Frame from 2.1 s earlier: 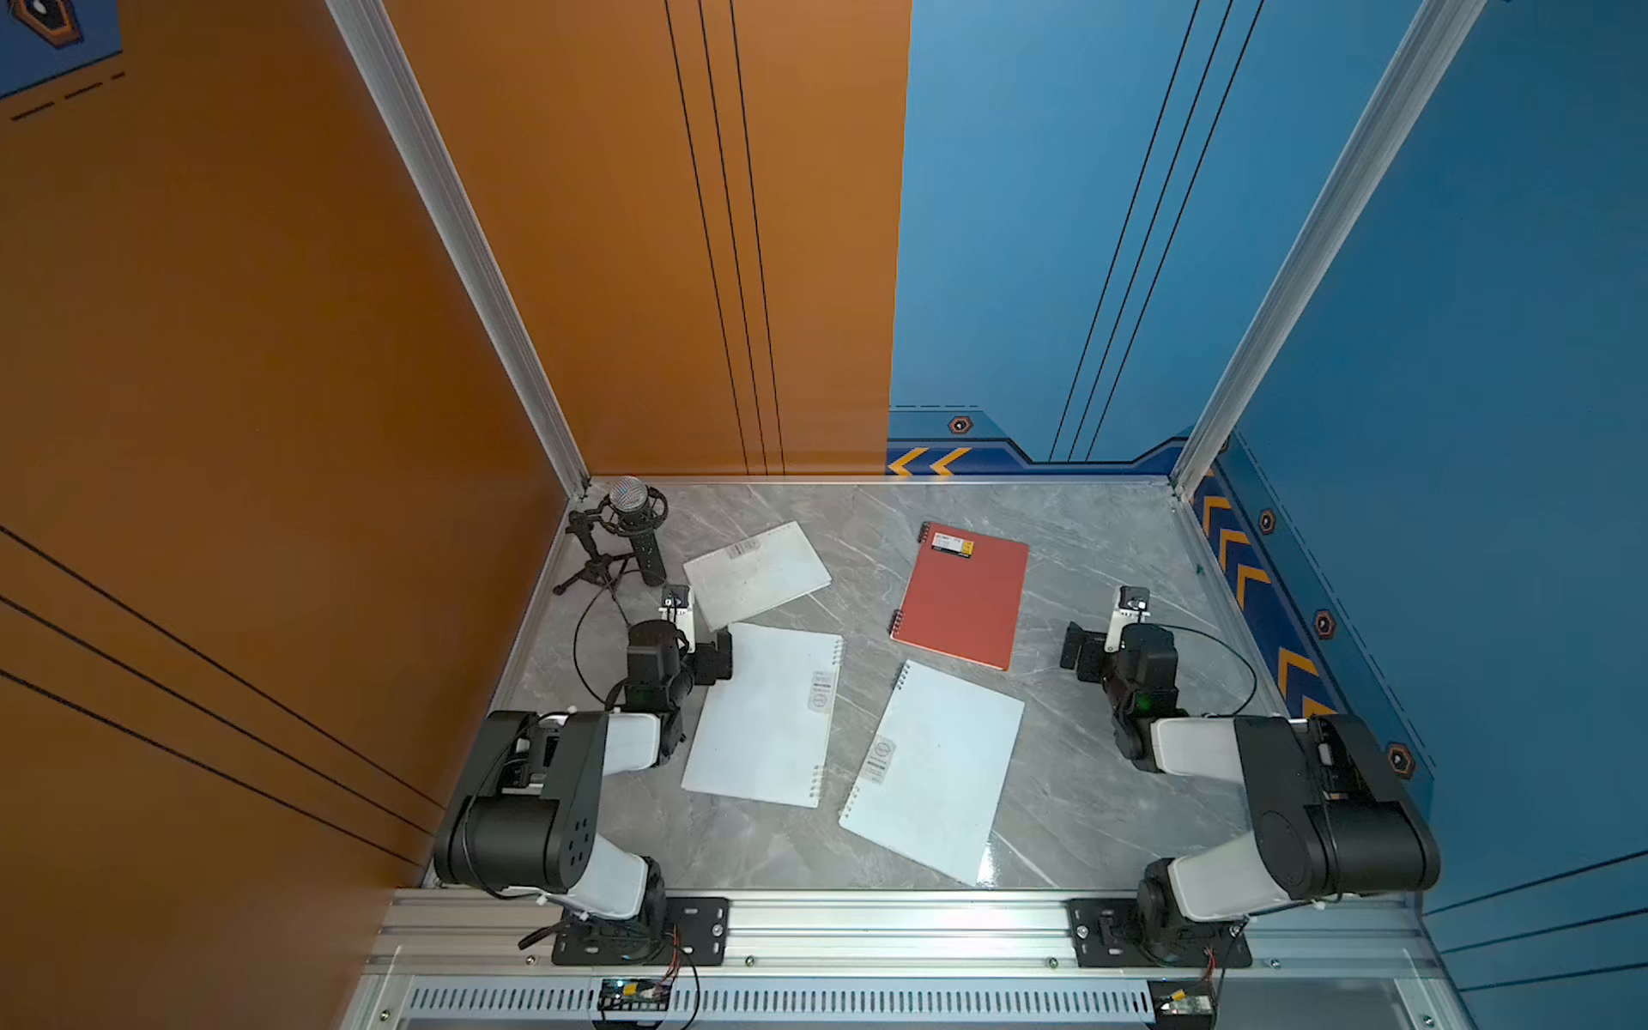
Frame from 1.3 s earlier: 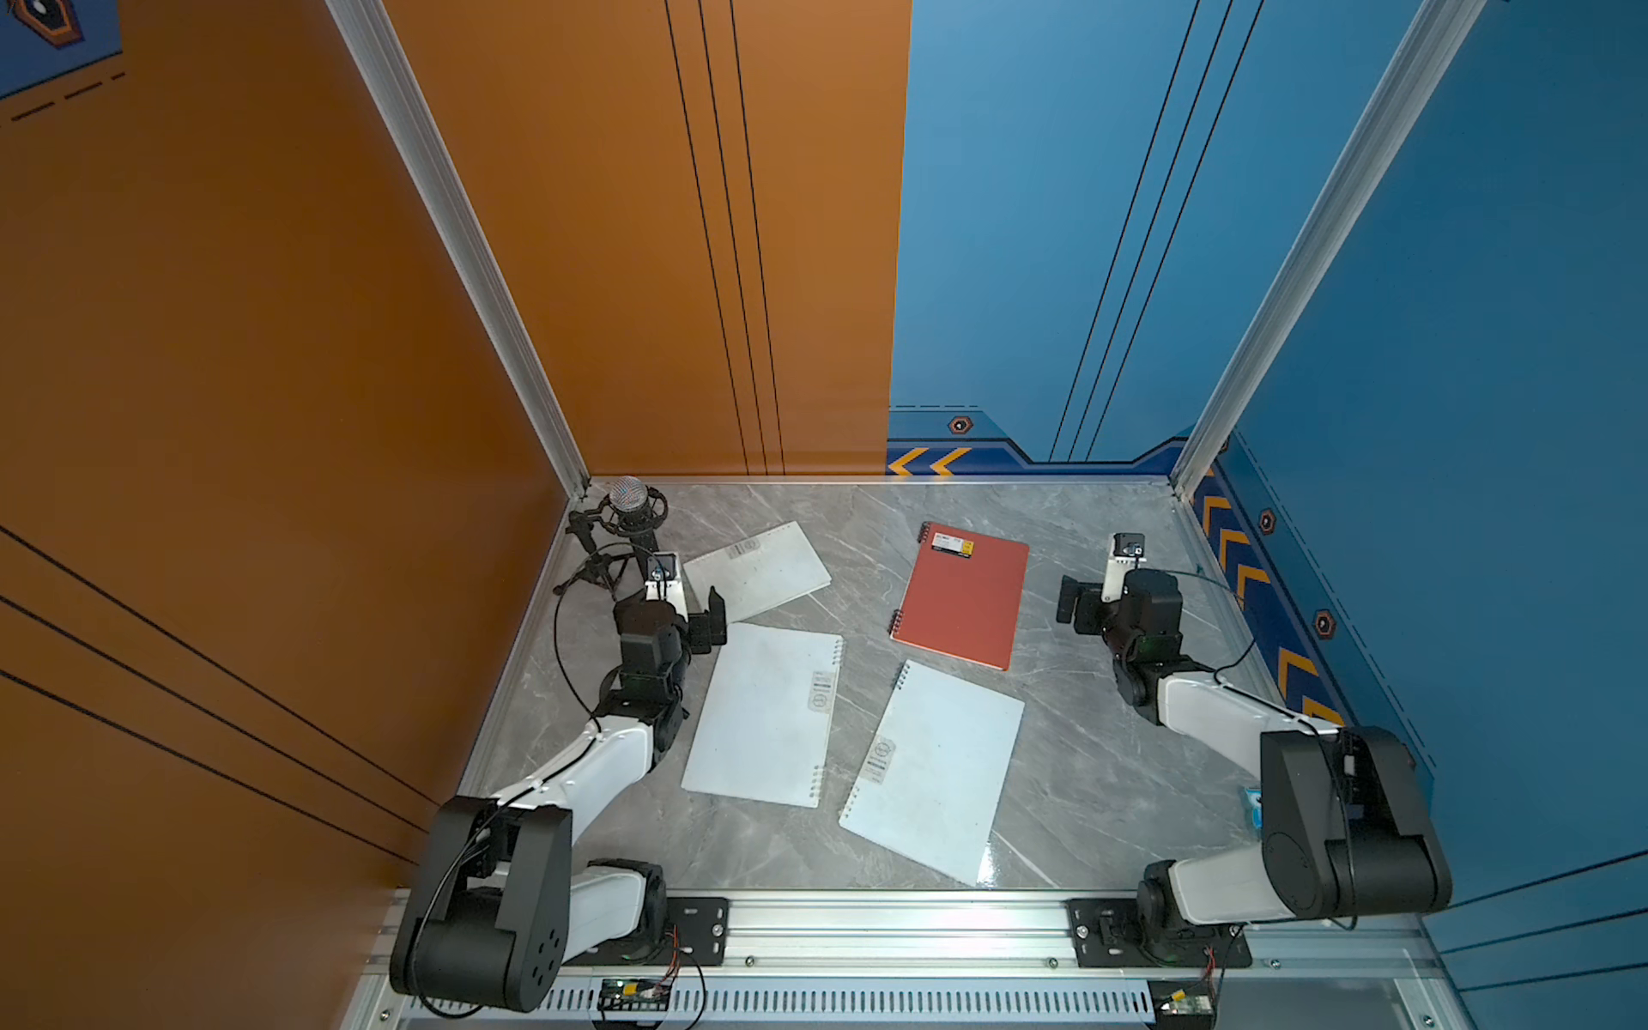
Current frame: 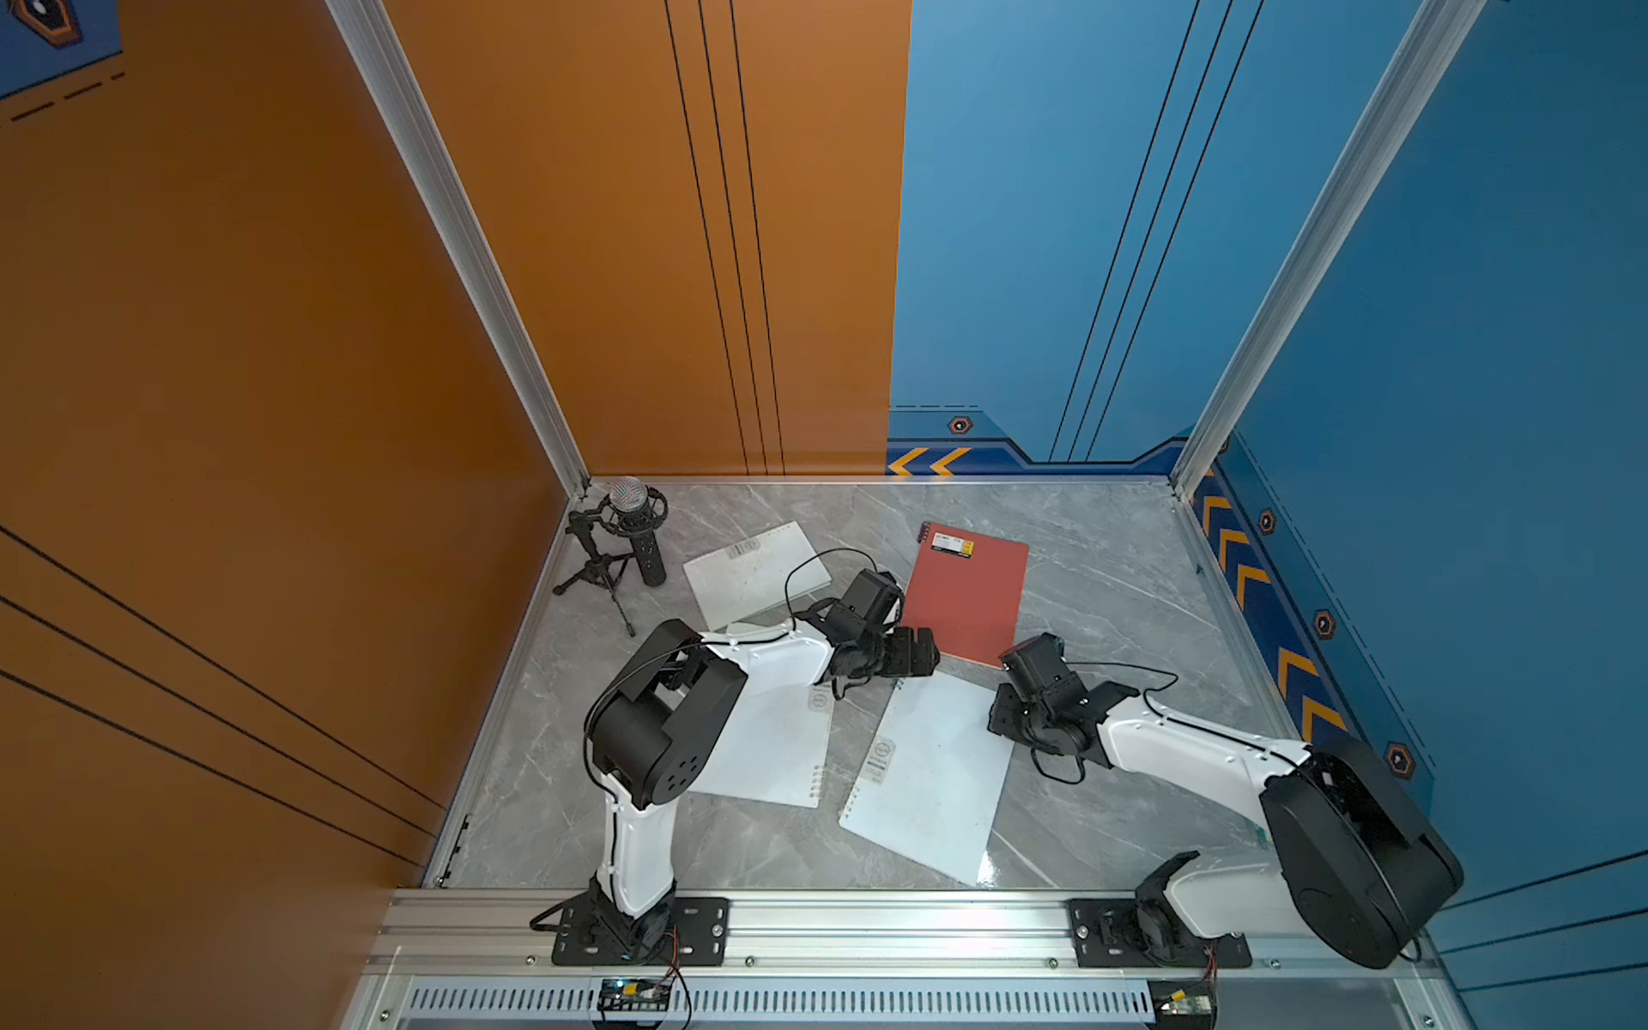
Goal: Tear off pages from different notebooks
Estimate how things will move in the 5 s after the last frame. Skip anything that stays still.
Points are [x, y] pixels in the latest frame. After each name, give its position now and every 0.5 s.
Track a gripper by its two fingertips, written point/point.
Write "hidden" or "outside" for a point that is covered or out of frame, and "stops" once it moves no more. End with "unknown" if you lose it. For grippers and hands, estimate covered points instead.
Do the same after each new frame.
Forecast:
white spiral notebook: [932, 767] [919, 739] [917, 739] [913, 738] [909, 736] [904, 731] [896, 724] [881, 724] [878, 721] [870, 724] [857, 729]
robot's left gripper: [887, 662]/[939, 659] [878, 635]/[926, 625] [869, 661]/[921, 652] [872, 678]/[921, 670] [870, 678]/[920, 669] [855, 643]/[907, 629] [790, 603]/[837, 578] [777, 637]/[822, 608] stops
robot's right gripper: [992, 713]/[1022, 724] [972, 667]/[993, 676] [959, 691]/[995, 702] [955, 712]/[984, 721] [954, 702]/[978, 710] [936, 675]/[960, 682] [817, 653]/[850, 653] [789, 676]/[830, 664] [878, 646]/[911, 643] [952, 679]/[980, 686] [938, 679]/[963, 684]

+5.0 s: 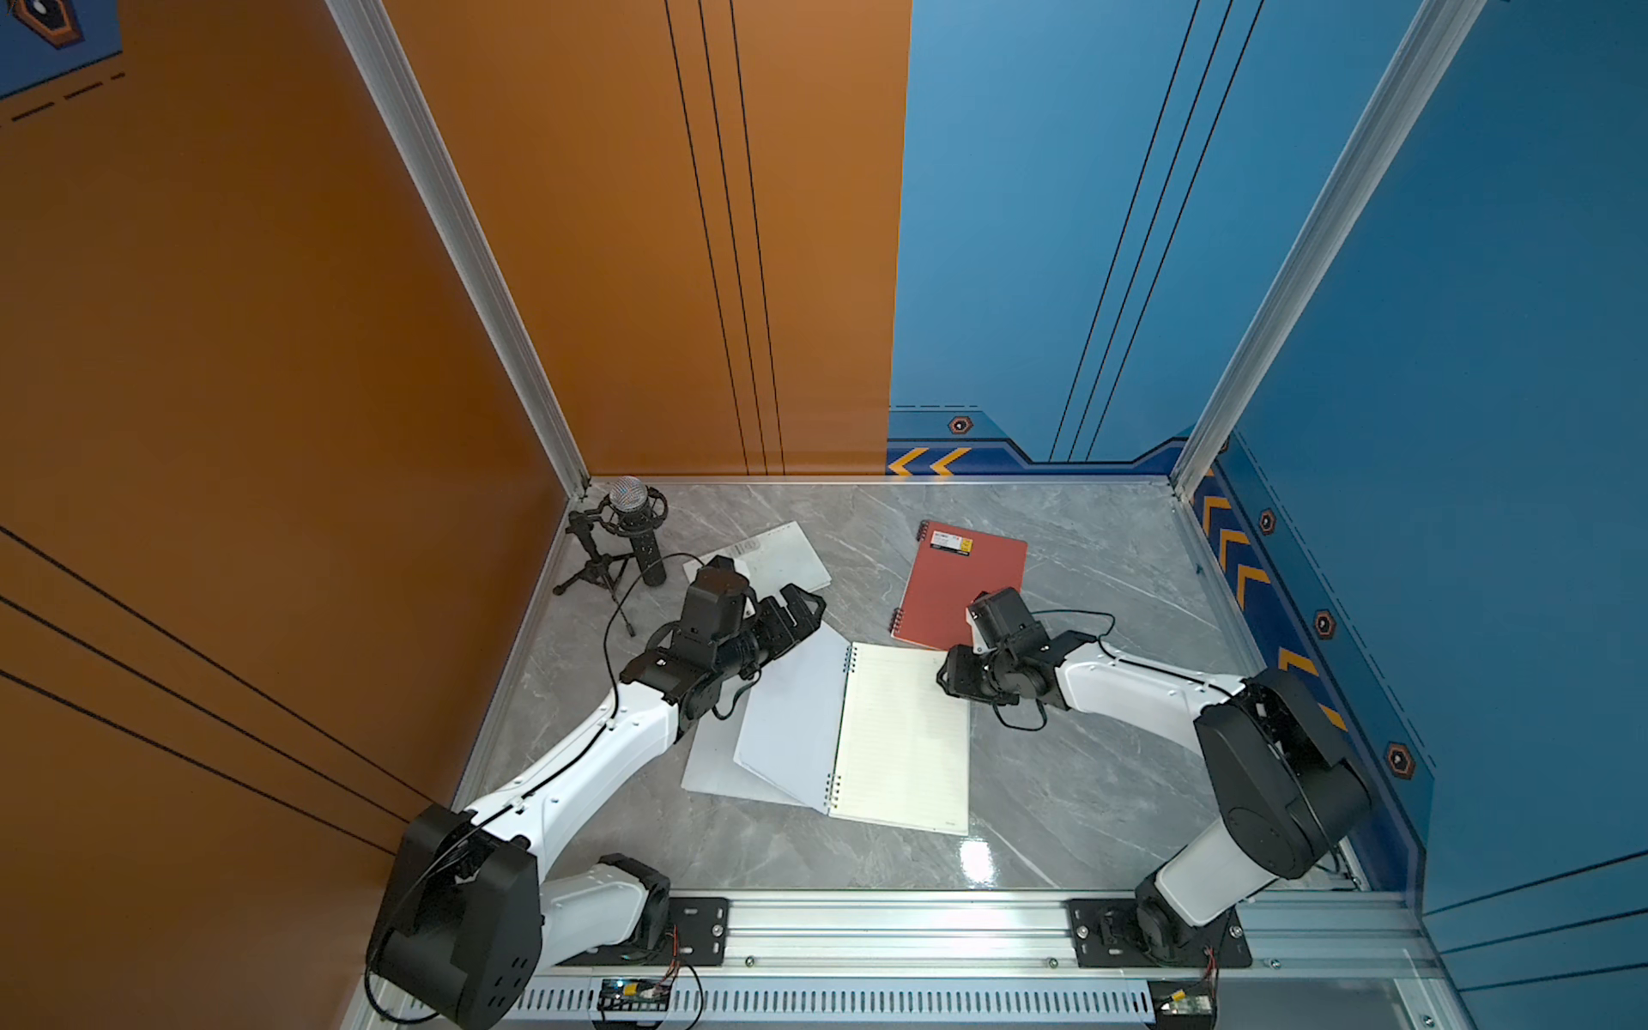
robot's right gripper: [938, 679]/[963, 684] [928, 683]/[955, 688] [872, 738]/[911, 693] [898, 804]/[904, 737] [896, 830]/[896, 755] [901, 823]/[903, 750] [902, 824]/[903, 750] [903, 814]/[907, 742] [902, 795]/[908, 727] [890, 767]/[904, 700] [893, 749]/[917, 688]

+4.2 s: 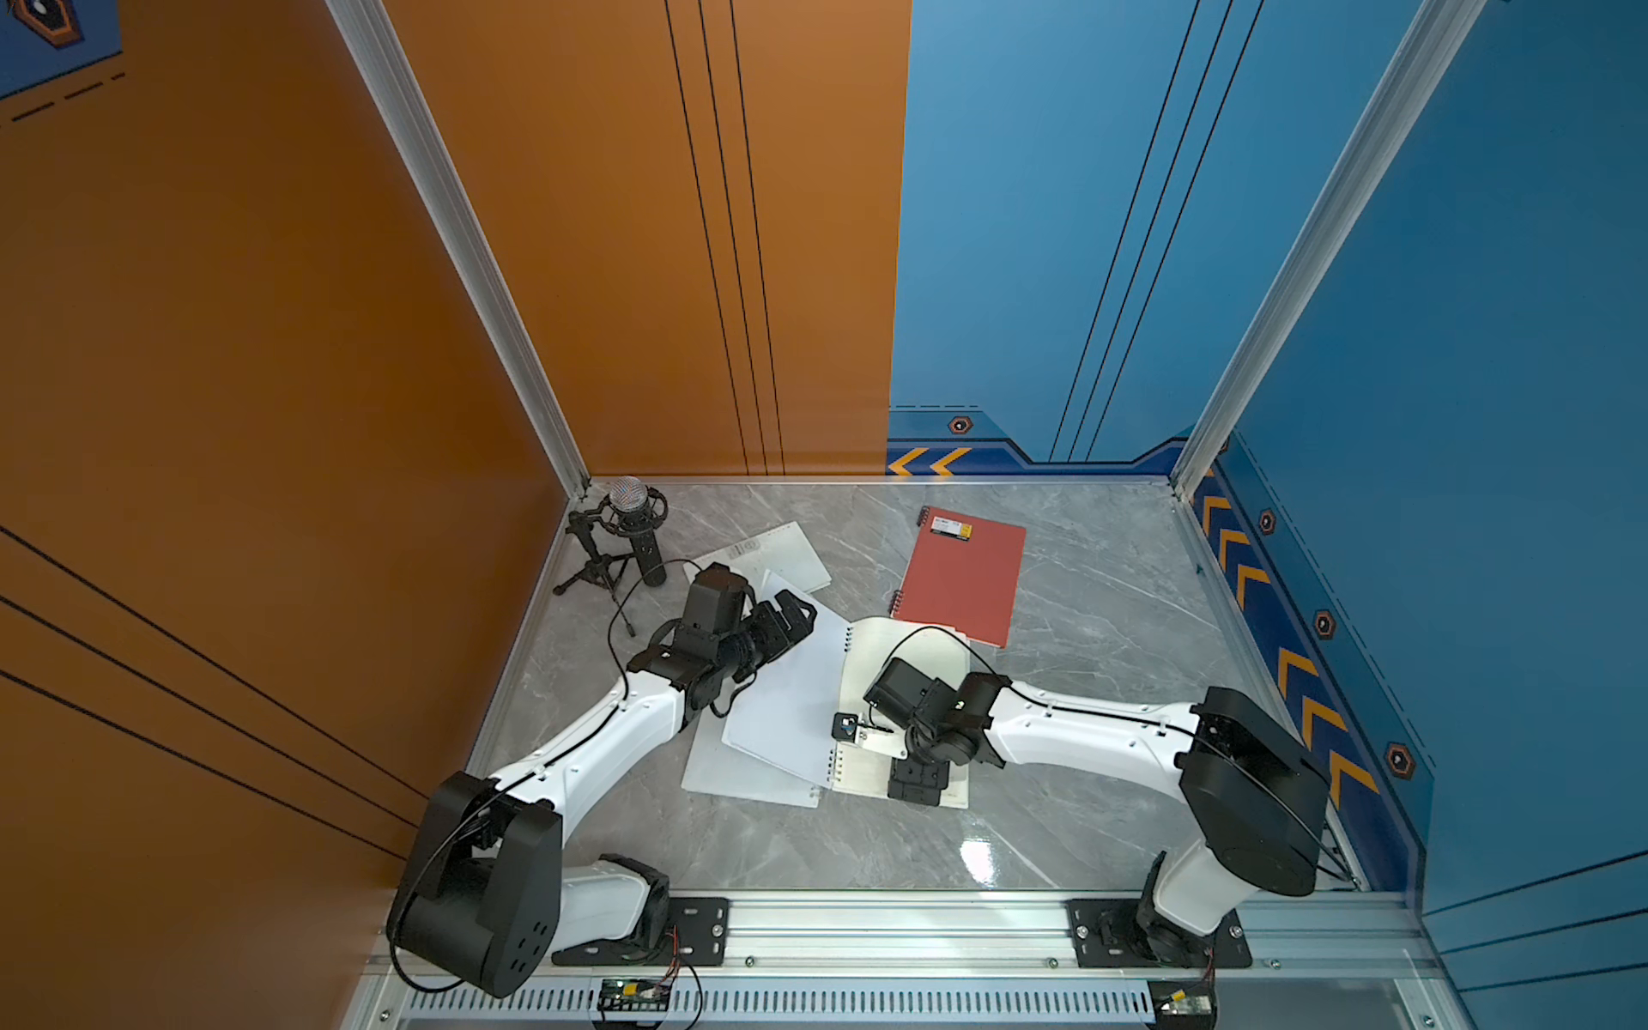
robot's right gripper: [900, 786]/[908, 719] [889, 757]/[907, 693] [885, 740]/[916, 683] [886, 705]/[940, 678] [924, 700]/[979, 696] [878, 779]/[921, 726] [901, 785]/[932, 723] [906, 770]/[934, 713] [908, 740]/[949, 687] [890, 727]/[942, 694] [948, 678]/[997, 683]

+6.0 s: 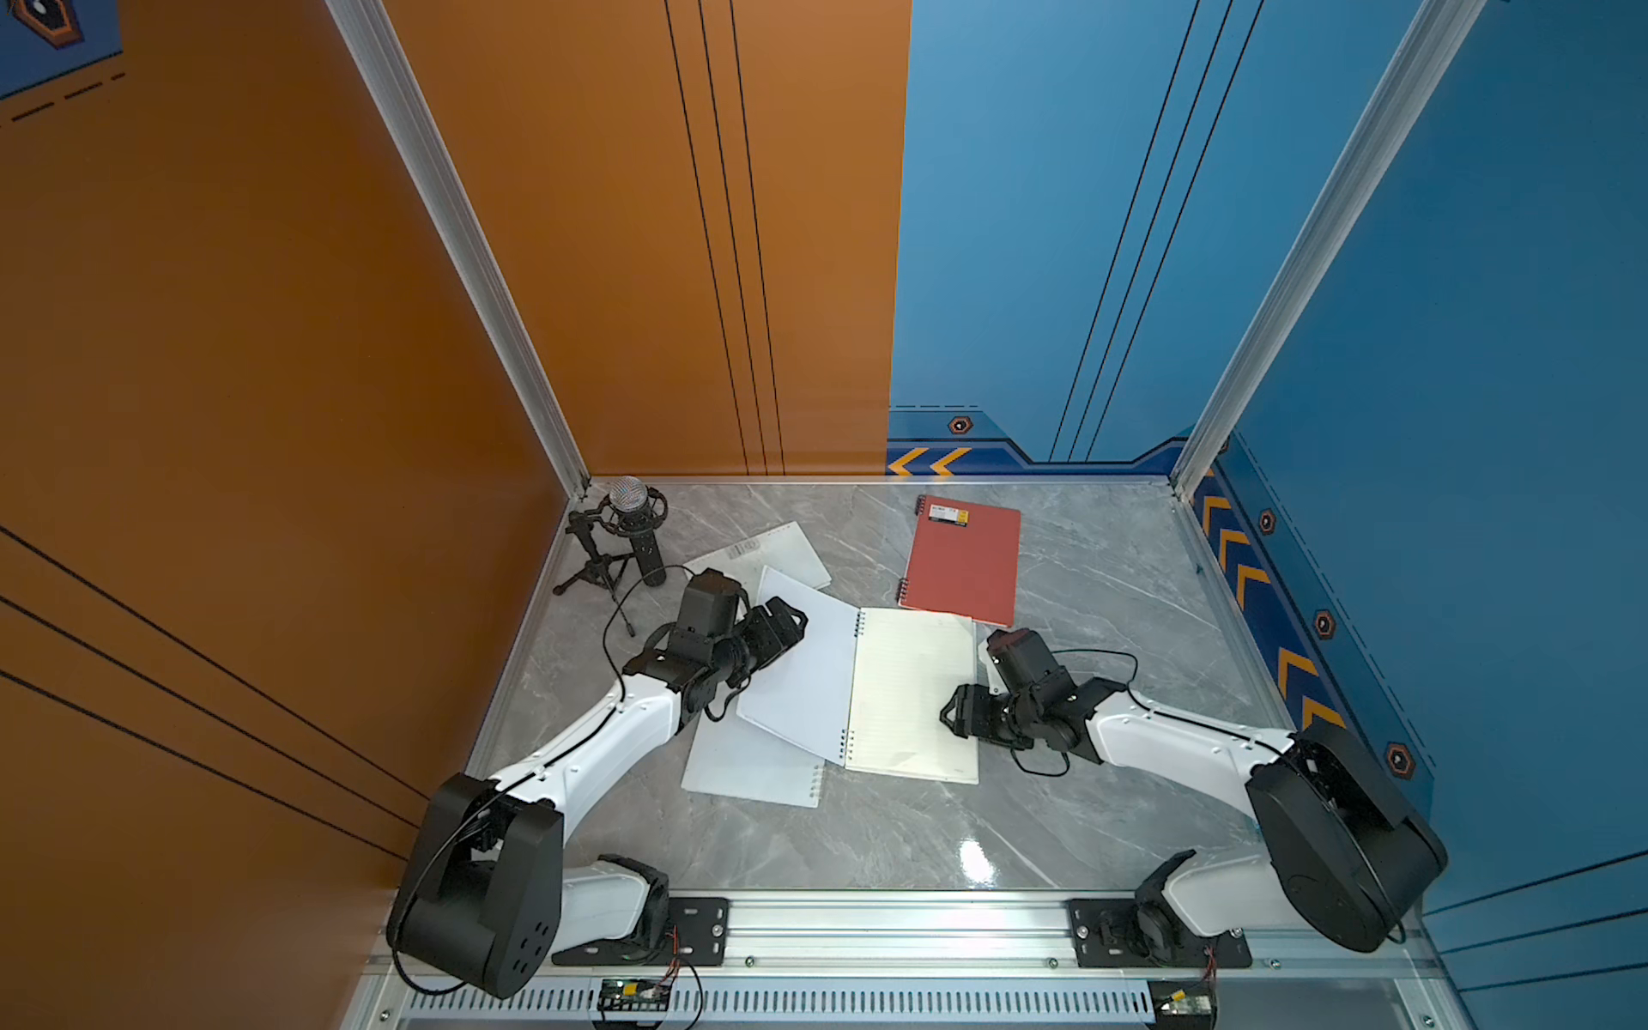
robot's right gripper: [941, 717]/[975, 726] [941, 721]/[980, 726] [938, 723]/[978, 726] [934, 725]/[971, 727] [936, 730]/[972, 733] [918, 724]/[957, 727] [921, 714]/[963, 719] [927, 721]/[970, 727] [924, 724]/[967, 729] [907, 708]/[949, 716] [887, 668]/[927, 683]

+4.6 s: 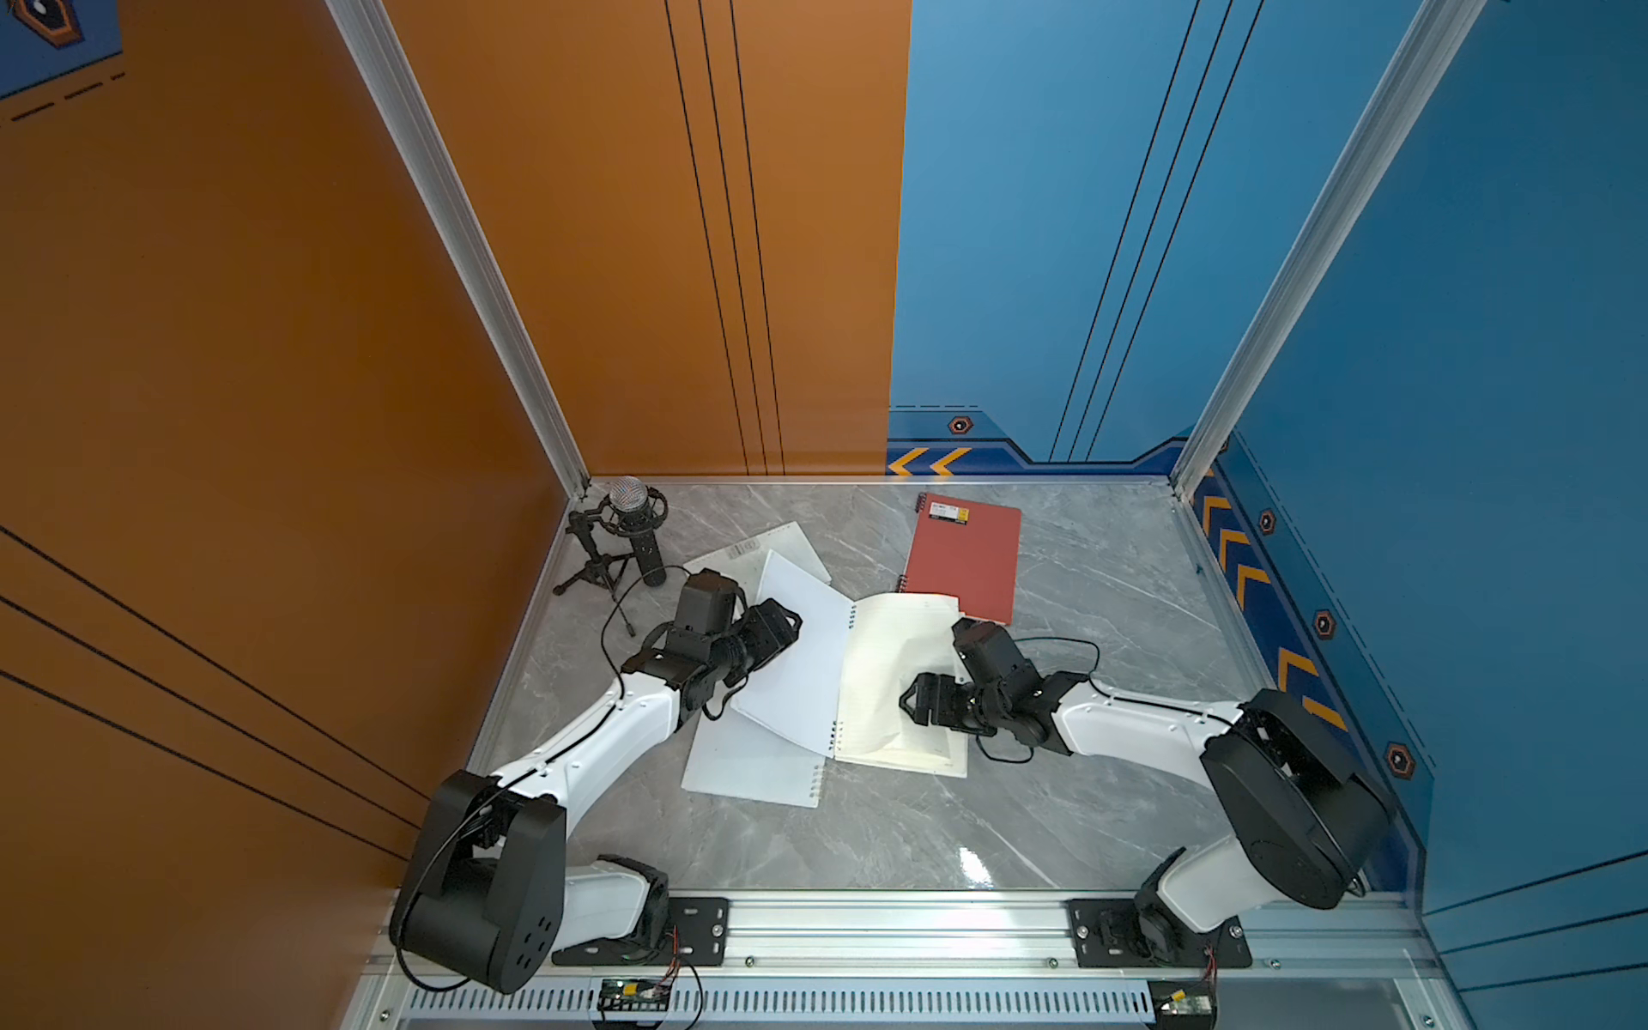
cream notebook page: [899, 677] [899, 669] [899, 663] [903, 674] [901, 667] [904, 669] [865, 672] [873, 677] [907, 684] stops
robot's left gripper: [767, 648]/[800, 621] [768, 648]/[800, 621] [766, 646]/[798, 619] [761, 636]/[785, 611] [768, 623]/[786, 602] [772, 607]/[782, 595] [787, 606]/[788, 605] stops
robot's right gripper: [901, 704]/[944, 712] [889, 656]/[928, 673] [886, 619]/[914, 627] [915, 634]/[937, 639] [917, 617]/[934, 625] [930, 620]/[938, 622] [834, 618]/[840, 615] [816, 693]/[828, 683] [936, 657]/[973, 660] [946, 667]/[972, 674] [944, 671]/[972, 679]

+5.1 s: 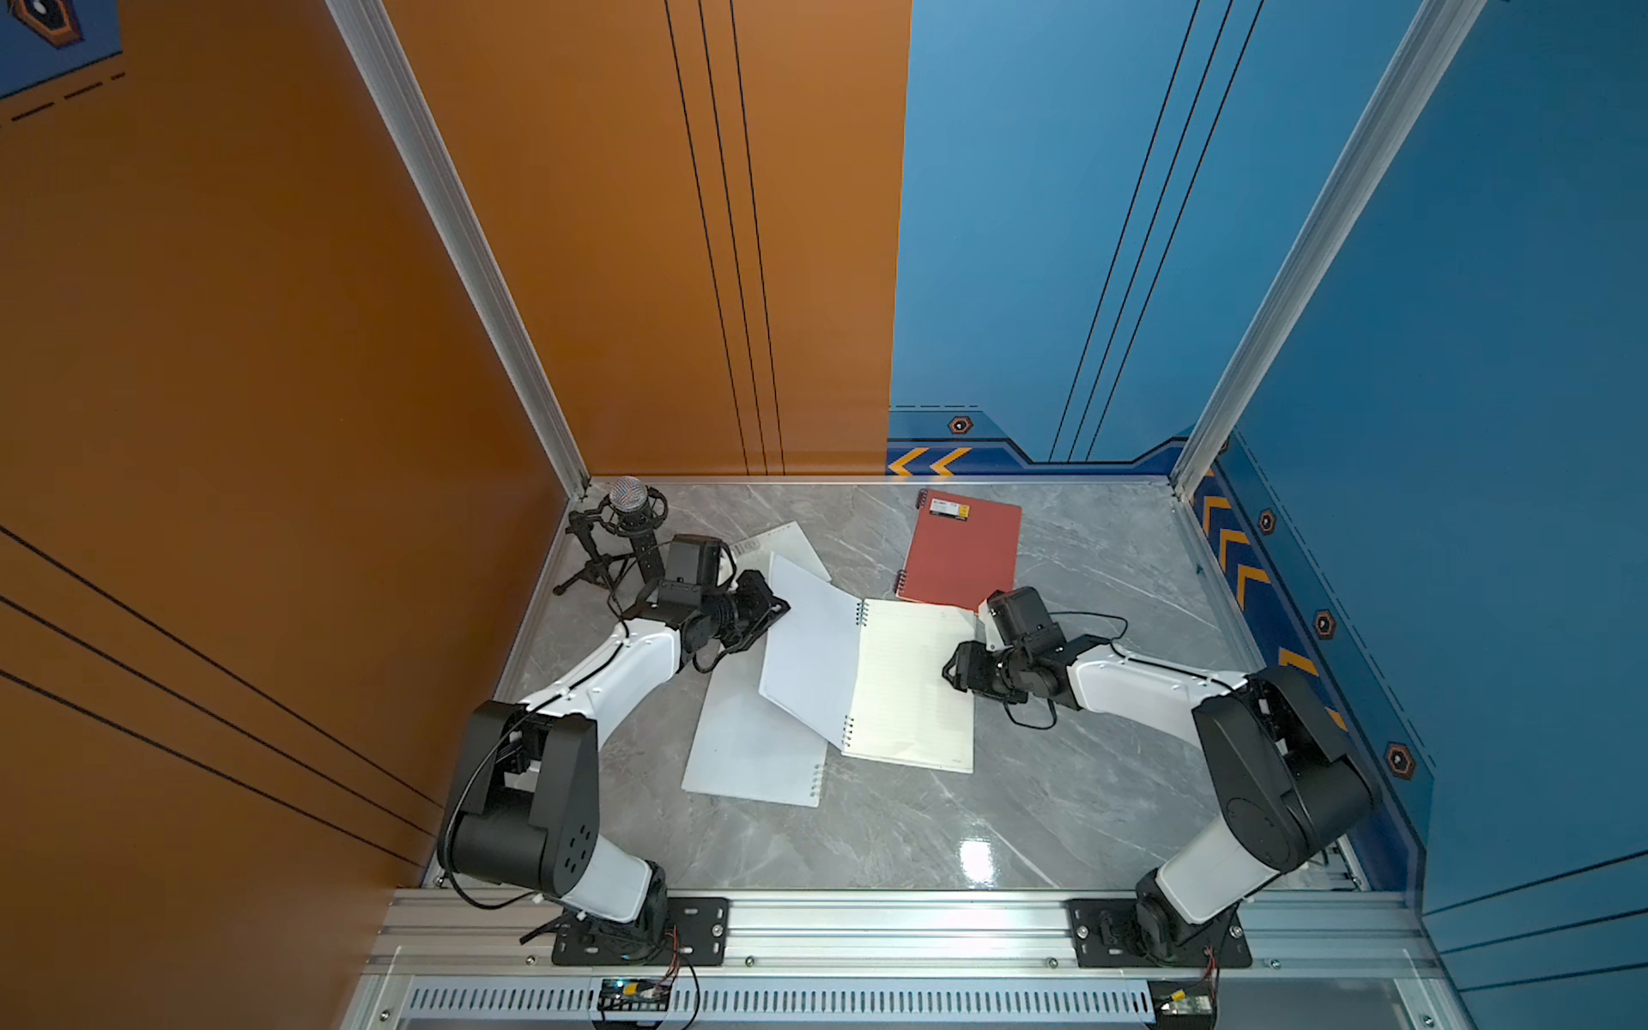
cream notebook page: [914, 685] [908, 681] [905, 676] [909, 669] [901, 667] [875, 672] [855, 685] [868, 713] [888, 736] [977, 672] [1048, 621]
robot's left gripper: [788, 607]/[789, 607] [788, 606]/[789, 606] [789, 606]/[789, 605] [787, 607]/[788, 606] [784, 606]/[785, 606] [784, 607]/[785, 606] [775, 614]/[775, 613] [768, 615]/[769, 614] [761, 612]/[762, 611] stops
robot's right gripper: [944, 673]/[972, 681] [939, 674]/[956, 679] [926, 656]/[934, 658] [908, 630]/[930, 639] [926, 617]/[927, 618] [849, 641]/[849, 640] [840, 690]/[840, 689] [857, 728]/[858, 727] [873, 758]/[873, 757] [924, 709]/[924, 708] [1089, 553]/[1090, 553]

